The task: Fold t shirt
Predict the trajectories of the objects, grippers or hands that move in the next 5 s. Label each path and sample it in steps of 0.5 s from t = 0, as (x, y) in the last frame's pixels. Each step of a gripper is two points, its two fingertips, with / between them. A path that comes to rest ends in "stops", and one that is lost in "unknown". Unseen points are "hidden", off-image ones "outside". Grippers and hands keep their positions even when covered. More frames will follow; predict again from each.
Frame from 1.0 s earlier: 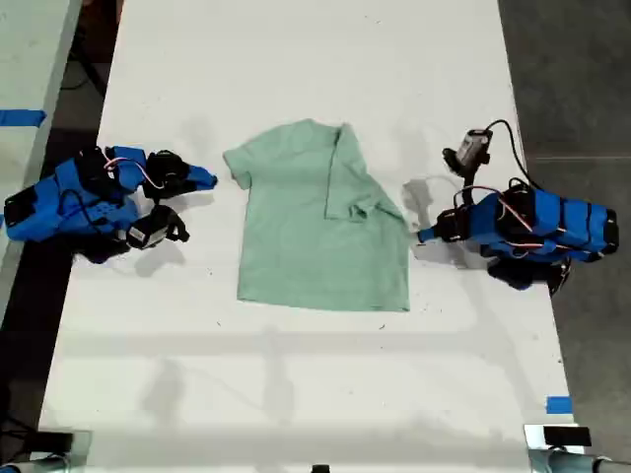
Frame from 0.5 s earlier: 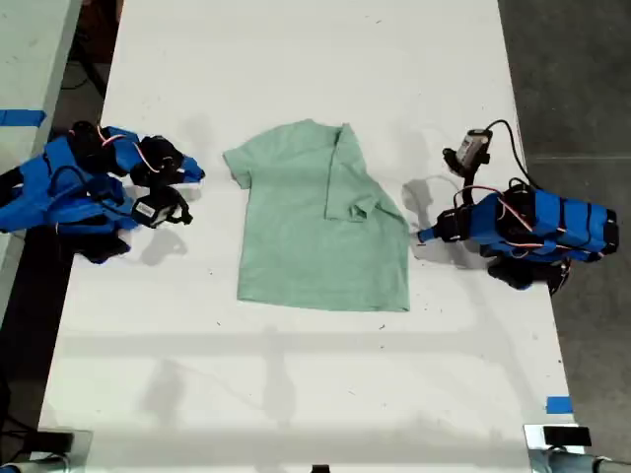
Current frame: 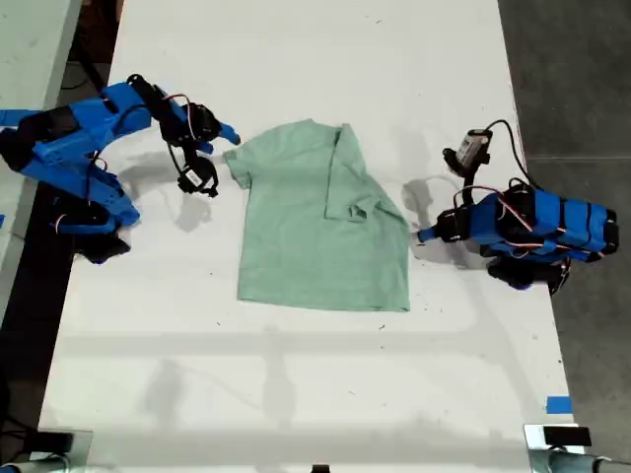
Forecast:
robot's left gripper: (225, 137)/(242, 132) (230, 156)/(246, 152) (238, 157)/(239, 157) (297, 143)/(298, 143) (316, 187)/(335, 189) (255, 139)/(258, 138) (219, 179)/(219, 178) stops

